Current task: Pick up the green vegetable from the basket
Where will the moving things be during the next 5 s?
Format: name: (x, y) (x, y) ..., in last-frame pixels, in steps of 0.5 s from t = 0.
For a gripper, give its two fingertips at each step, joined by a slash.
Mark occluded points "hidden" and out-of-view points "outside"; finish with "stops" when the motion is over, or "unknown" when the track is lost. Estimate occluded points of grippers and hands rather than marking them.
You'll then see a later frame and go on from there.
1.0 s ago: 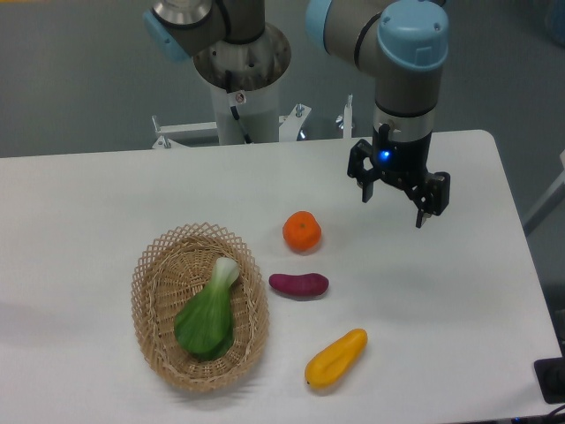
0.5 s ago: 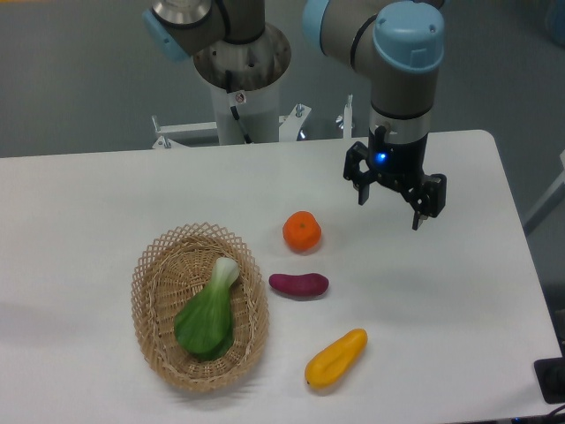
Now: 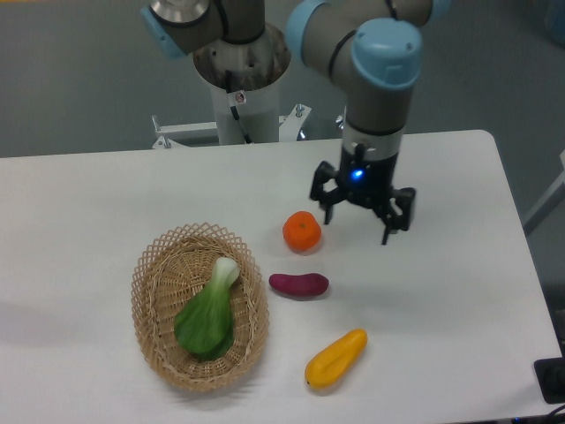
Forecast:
green bok choy: (207, 314) (207, 314) (207, 314) (207, 314) (208, 315) (210, 317) (227, 310) (287, 285) (389, 246) (429, 220) (450, 205)
gripper: (390, 238)/(337, 220) (294, 270)/(243, 256) (247, 282)/(202, 266) (243, 292)/(201, 275) (239, 297)/(208, 284) (233, 298)/(214, 289) (246, 290)/(225, 281) (303, 268)/(280, 258) (413, 226)/(389, 216) (477, 190)/(454, 180) (476, 188)/(453, 177)

